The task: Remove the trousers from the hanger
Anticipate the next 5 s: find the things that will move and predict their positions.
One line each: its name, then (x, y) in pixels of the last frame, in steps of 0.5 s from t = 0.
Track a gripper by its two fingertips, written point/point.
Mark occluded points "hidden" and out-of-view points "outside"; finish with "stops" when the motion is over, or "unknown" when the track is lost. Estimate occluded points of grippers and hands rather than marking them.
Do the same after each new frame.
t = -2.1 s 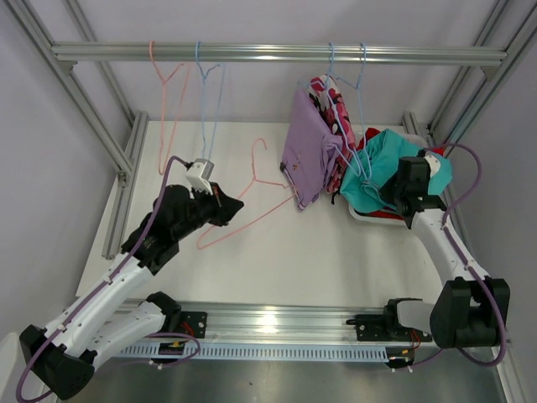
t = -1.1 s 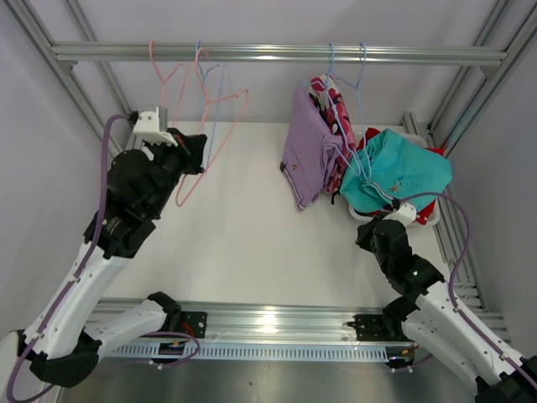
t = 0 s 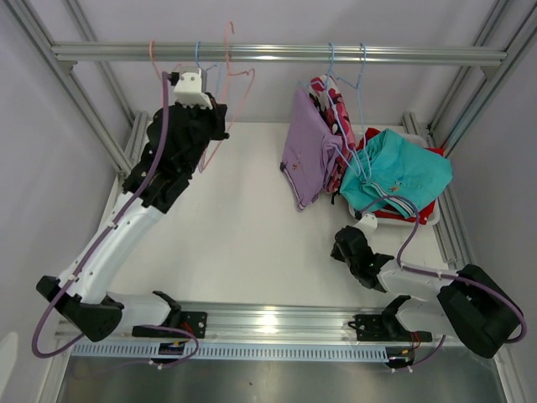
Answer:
pink wire hanger: (227, 99) (237, 101) (241, 104) (245, 107) stops
blue wire hanger: (332, 118) (332, 118) (332, 118) (332, 118) (332, 118) (332, 118) (332, 118) (332, 117) (331, 117) (327, 115) (314, 104)
purple trousers: (309, 151) (309, 151) (309, 151) (309, 151) (309, 151) (309, 151) (309, 151) (309, 150) (308, 149) (305, 146) (295, 139)
left gripper: (227, 106)/(225, 110) (237, 110)/(235, 114) (238, 122)/(233, 132) (239, 135)/(231, 149) (307, 135)/(300, 143) (348, 132)/(341, 137) (357, 126)/(351, 132) (356, 121)/(351, 126) (351, 116)/(349, 119) (347, 113)/(346, 117) (338, 103)/(336, 107)
right gripper: (335, 245)/(331, 256) (329, 243)/(326, 253) (326, 242)/(323, 253) (322, 242)/(320, 253) (321, 241)/(319, 252) (321, 241)/(318, 252) (320, 238)/(318, 250) (319, 235)/(319, 247) stops

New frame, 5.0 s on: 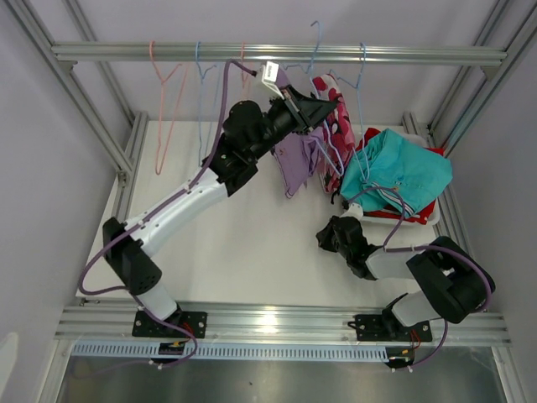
pink wire hanger: (246, 107) (217, 106) (206, 106) (209, 106) stops
blue wire hanger: (313, 103) (263, 141) (241, 168) (243, 179) (250, 185) (254, 189) (254, 189) (254, 188) (254, 185) stops
purple trousers: (294, 139) (247, 159) (225, 178) (235, 183) (249, 194) (256, 204) (256, 204) (256, 204) (258, 202) (265, 204) (276, 210)
left gripper: (337, 102)/(336, 106) (287, 142)/(285, 146) (262, 171)/(260, 175) (254, 181)/(252, 184) (251, 181)/(249, 185) (252, 182)/(250, 186) (252, 182)/(250, 186) (251, 182)/(249, 186) (248, 180)/(247, 184) (246, 178)/(244, 181) (245, 176)/(244, 180)
right gripper: (317, 234)/(320, 246) (320, 239)/(324, 254) (317, 243)/(322, 260) (296, 232)/(300, 252) (268, 213)/(270, 239) (257, 210)/(257, 240) (254, 213)/(254, 245) (250, 207)/(253, 236) (263, 203)/(264, 221) (275, 194)/(276, 203) (288, 181)/(289, 189)

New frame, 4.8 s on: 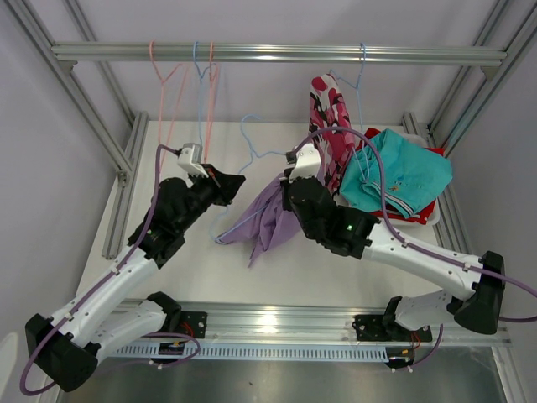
blue wire hanger: (253, 183) (259, 181) (263, 178) (261, 179) (257, 180) (254, 182) (253, 182) (254, 184) (255, 188) (257, 193) (258, 197)
purple trousers: (274, 212) (287, 204) (323, 186) (351, 195) (376, 210) (402, 226) (405, 210) (405, 201) (404, 200) stops
right gripper: (282, 182)/(283, 190) (314, 177)/(314, 184) (367, 172)/(366, 179) (387, 173)/(386, 181) (396, 177)/(396, 185) (406, 181)/(406, 190) (411, 144)/(411, 151) (413, 129)/(413, 137) (413, 135)/(413, 144) (412, 141)/(412, 150) (412, 147)/(412, 157)

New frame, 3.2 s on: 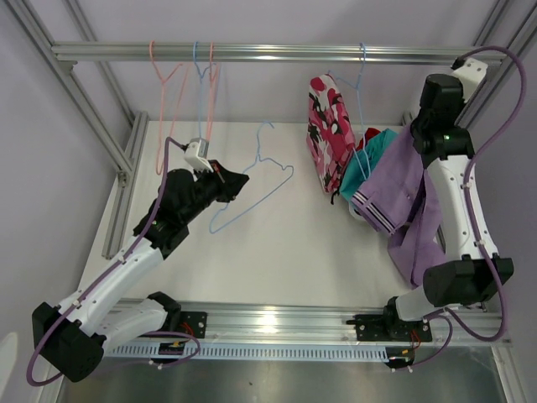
blue wire hanger: (253, 182) (255, 186) (256, 190) (257, 194) (259, 198) (260, 202) (261, 206) (263, 211) (264, 215) (265, 219) (267, 223)
purple trousers: (406, 201) (405, 200) (404, 199) (403, 198) (402, 197) (401, 196) (399, 195) (398, 194) (397, 193) stops
left gripper: (248, 176)/(247, 180) (249, 176)/(245, 178) (249, 176)/(244, 176) (250, 176)/(242, 175) (250, 175)/(241, 173) (250, 175)/(239, 171) (251, 175)/(238, 170) (251, 175)/(236, 168) (252, 174)/(235, 166) (252, 174)/(234, 165) (252, 174)/(232, 163)
right gripper: (414, 126)/(413, 133) (413, 132)/(413, 140) (412, 138)/(413, 147) (412, 143)/(412, 153) (411, 149)/(412, 160) (411, 155)/(412, 167) (410, 161)/(412, 173) (409, 167)/(412, 180) (409, 172)/(412, 187) (408, 178)/(411, 193) (408, 184)/(411, 200)

